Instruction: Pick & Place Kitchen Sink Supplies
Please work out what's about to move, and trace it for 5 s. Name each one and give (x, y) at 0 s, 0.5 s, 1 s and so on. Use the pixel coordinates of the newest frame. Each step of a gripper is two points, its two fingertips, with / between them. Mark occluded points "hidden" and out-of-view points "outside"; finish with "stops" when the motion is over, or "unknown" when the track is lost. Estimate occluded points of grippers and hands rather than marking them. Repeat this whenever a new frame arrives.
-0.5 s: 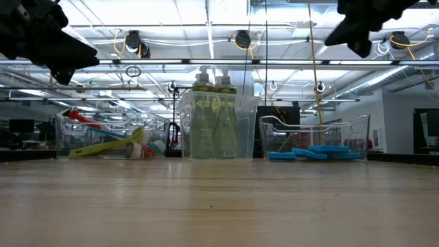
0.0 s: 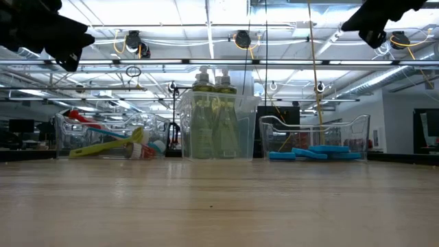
robot's right gripper: (342, 29)/(342, 29) (340, 32)/(340, 32) (351, 40)/(351, 41) (335, 73)/(335, 73) (332, 79)/(332, 79) stops

